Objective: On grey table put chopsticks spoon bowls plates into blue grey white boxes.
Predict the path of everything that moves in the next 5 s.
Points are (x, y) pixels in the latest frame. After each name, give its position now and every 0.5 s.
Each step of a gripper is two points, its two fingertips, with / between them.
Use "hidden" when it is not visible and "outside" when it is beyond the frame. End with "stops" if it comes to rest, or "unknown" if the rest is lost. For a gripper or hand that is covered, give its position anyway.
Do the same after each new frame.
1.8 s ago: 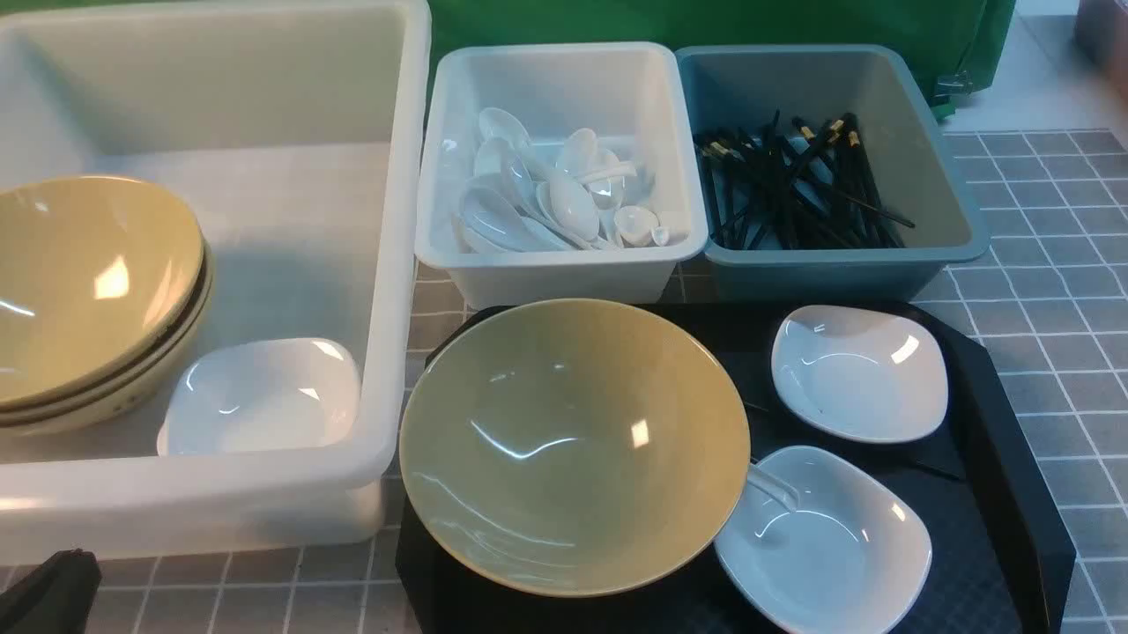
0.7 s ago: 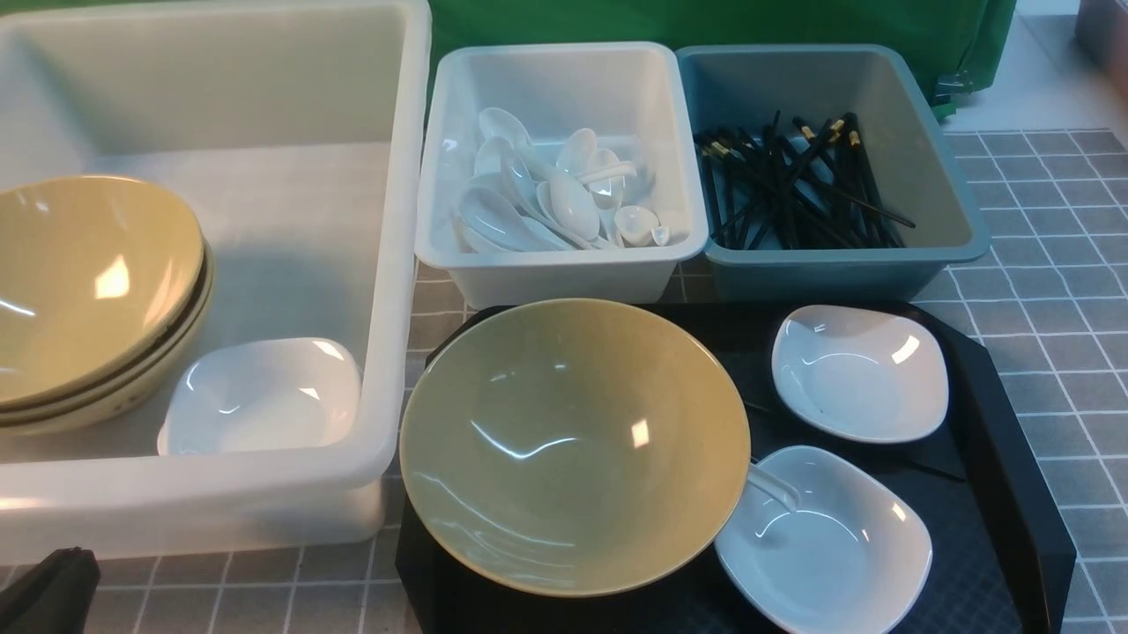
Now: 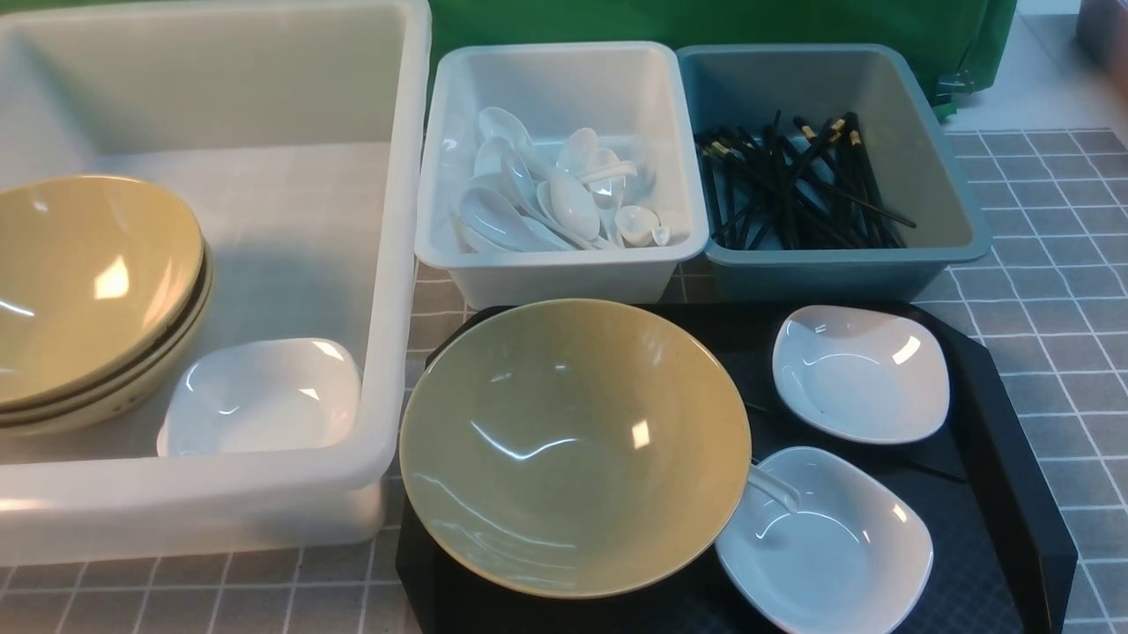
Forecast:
large yellow bowl: (575, 446) (575, 446) (575, 446) (576, 447) (578, 449) (588, 452) (567, 434) (310, 321) (53, 208) (36, 268) (36, 279)
small white square dish: (823, 541) (823, 541) (823, 541) (823, 541) (823, 541) (828, 541) (849, 542) stops
robot's left gripper: outside outside (361, 302)/(361, 302) (602, 316)/(606, 319) (505, 292)/(556, 348) (522, 358)/(554, 393) (534, 312)/(536, 314) outside outside outside outside
robot's right gripper: outside outside outside outside outside outside outside outside outside outside (1081, 550)/(1099, 540)

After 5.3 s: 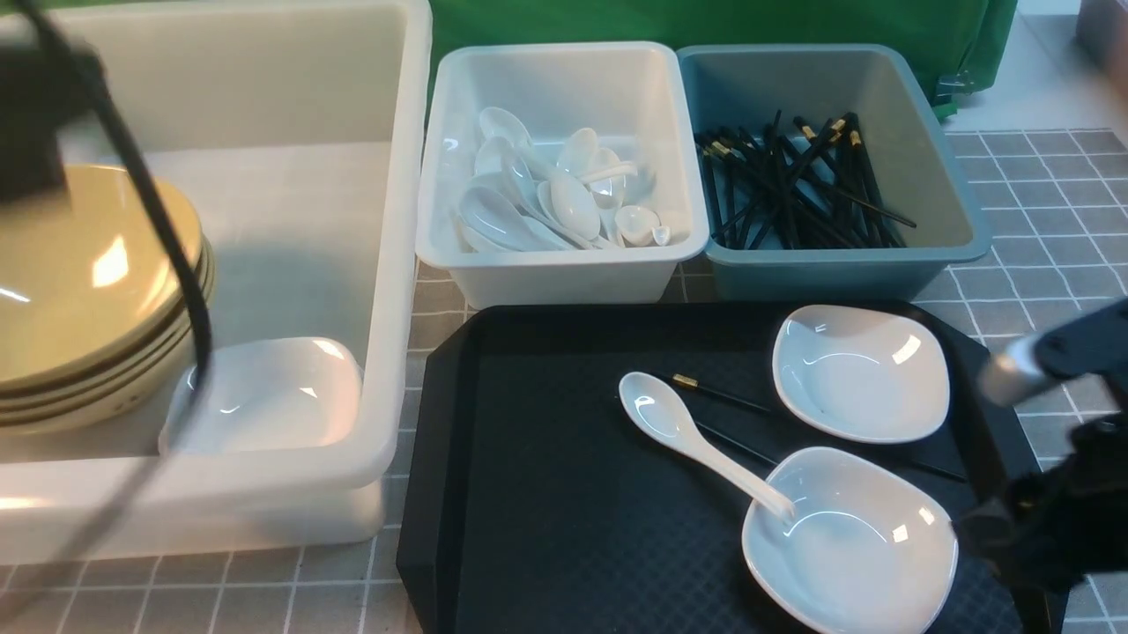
small white square dish: (849, 542) (844, 544) (865, 460) (372, 338) (274, 375) (261, 389) stops
small white square dish: (860, 373) (860, 373) (860, 373) (860, 373) (860, 373) (860, 373) (868, 372) (864, 378) (832, 367) (802, 338) (285, 301)
white soup spoon: (694, 439) (694, 439) (684, 456) (684, 463) stops
black chopstick with gold band: (809, 424) (809, 424) (809, 424) (809, 424) (809, 424) (809, 424) (809, 424) (809, 427) (803, 443) (793, 468) (793, 468)
robot's left gripper: (91, 102)/(96, 103) (140, 513)/(140, 513) (60, 486)/(61, 486) (46, 473)/(46, 474) stops
robot's right gripper: (967, 536)/(1021, 510) (894, 550)/(938, 536) (926, 410)/(935, 406) (407, 233)/(416, 225) (300, 297)/(337, 263) (828, 286)/(862, 264) (893, 373)/(946, 368) (890, 403)/(942, 398) (864, 407)/(912, 405) (864, 319)/(871, 318) (367, 265)/(375, 260)

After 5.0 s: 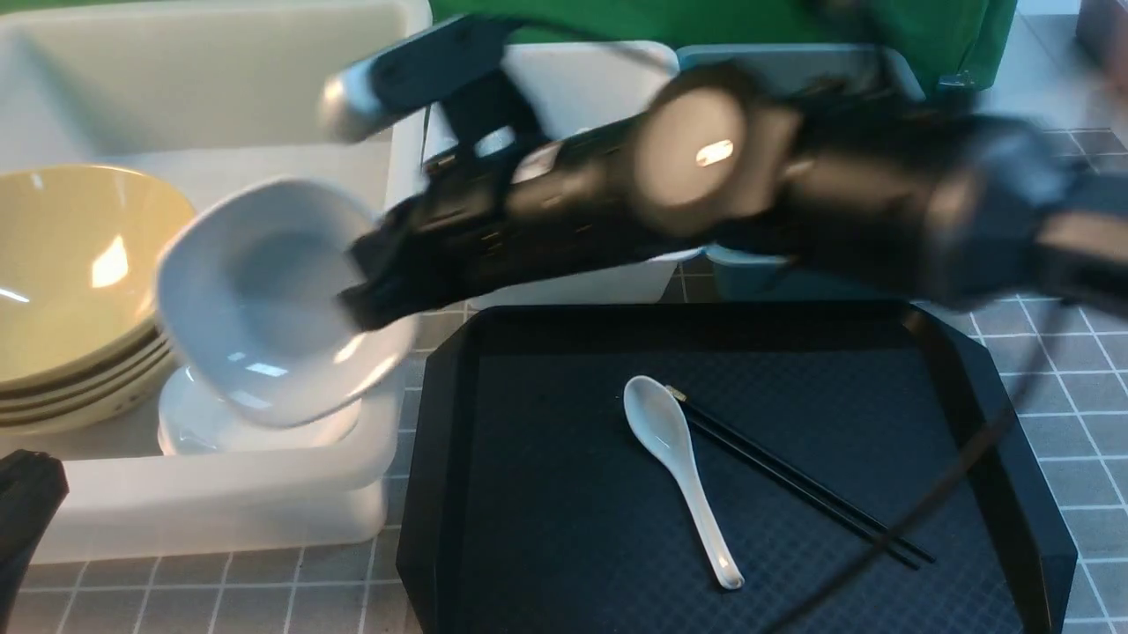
small white square dish: (285, 301) (259, 380) stops
white soup spoon: (677, 468) (680, 468) (680, 468) (680, 468) (675, 469) (662, 470) (637, 459) (642, 460) (638, 458) (640, 458) (628, 465)
robot's left gripper: (43, 474)/(44, 474) (45, 477)/(46, 477) (144, 473)/(144, 473) (517, 366)/(517, 366) (614, 403)/(636, 415) (640, 406)/(680, 431) (667, 418)/(667, 419) (671, 431)/(671, 431) (672, 453)/(676, 457) (636, 456)/(662, 498) (633, 476)/(639, 485)
robot's right gripper: (367, 265)/(375, 260) (306, 326)/(342, 295) (806, 118)/(820, 104) (972, 560)/(976, 557) (954, 519)/(959, 515) (952, 513)/(957, 509) (948, 501)/(953, 496) (980, 522)/(987, 517) (1015, 494)/(1024, 488) (1013, 491)/(1024, 484) (1009, 476)/(1019, 469)

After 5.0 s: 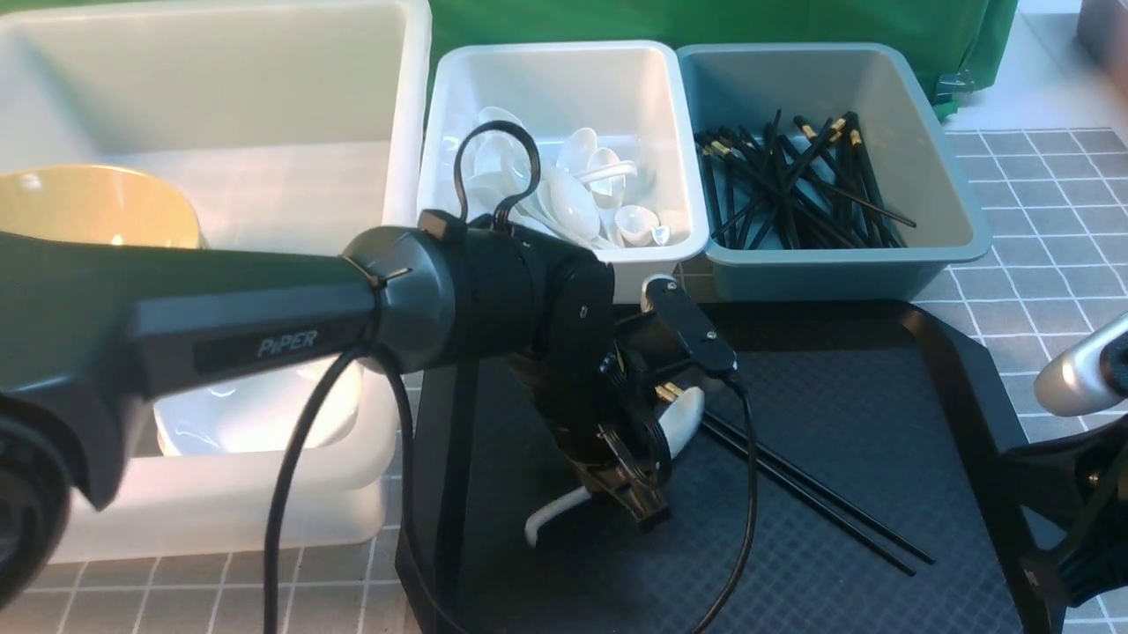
white soup spoon: (628, 465) (590, 241) (588, 144) (610, 132) (619, 127) stops
black chopstick with gold band: (793, 468) (793, 468) (793, 468) (793, 468) (802, 457) (816, 439) (816, 439) (816, 439) (809, 444) (805, 262) (795, 102)
black chopstick with gold band: (775, 475) (775, 475) (775, 475) (775, 475) (771, 458) (763, 430) (821, 120) (793, 180) stops
robot's left gripper: (633, 476)/(639, 485) (636, 62)/(641, 66) (540, 75)/(572, 95) (182, 421)/(182, 421) (94, 600)/(95, 601) (144, 537)/(144, 537) (141, 535)/(141, 535) (140, 534)/(141, 535) (140, 534)/(140, 534) (140, 534)/(140, 534) (132, 529)/(132, 529)
robot's right gripper: (1009, 476)/(1019, 469) (1005, 461)/(1016, 454) (950, 529)/(964, 519) (758, 493)/(790, 451) (724, 480)/(750, 442) (738, 418)/(743, 412) (789, 14)/(800, 9) (793, 209)/(837, 191) (763, 422)/(782, 407) (748, 283)/(753, 277) outside

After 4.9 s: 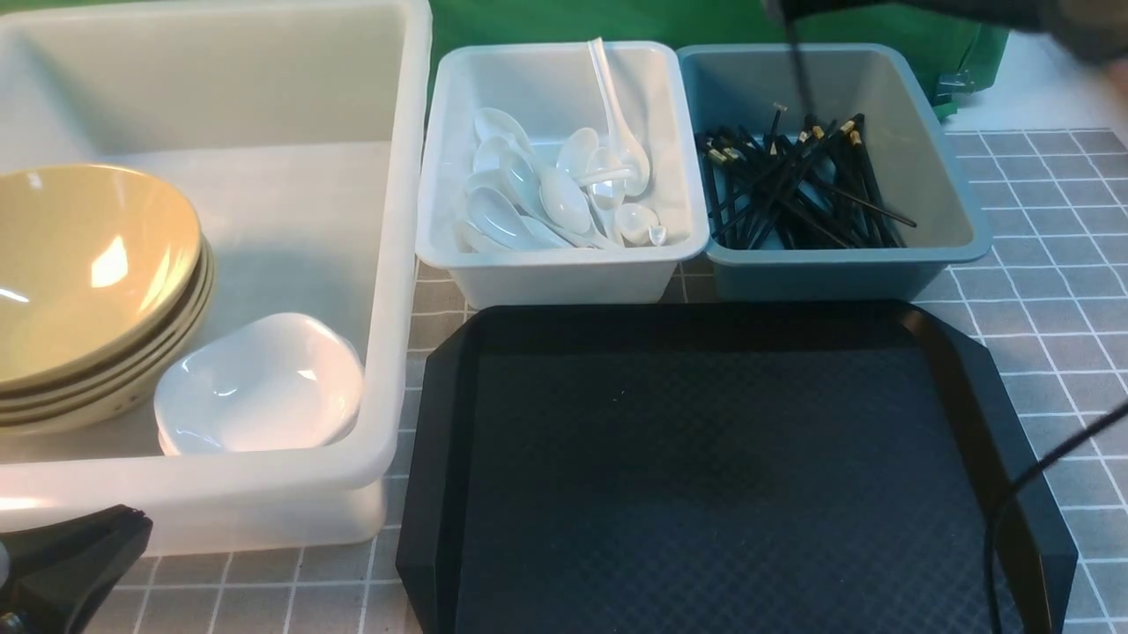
black chopstick with gold band: (802, 79) (781, 170) (802, 174) stops
robot's left gripper: (133, 530)/(133, 530) (132, 529)/(132, 529) (132, 529)/(132, 529) (133, 529)/(133, 529) (135, 531)/(135, 531) (135, 531)/(135, 531) (124, 532)/(124, 532) (25, 562)/(25, 562) (100, 573)/(100, 573) stops
robot's right gripper: outside outside (1109, 360)/(1115, 357) (1117, 503)/(1123, 500) outside outside stops

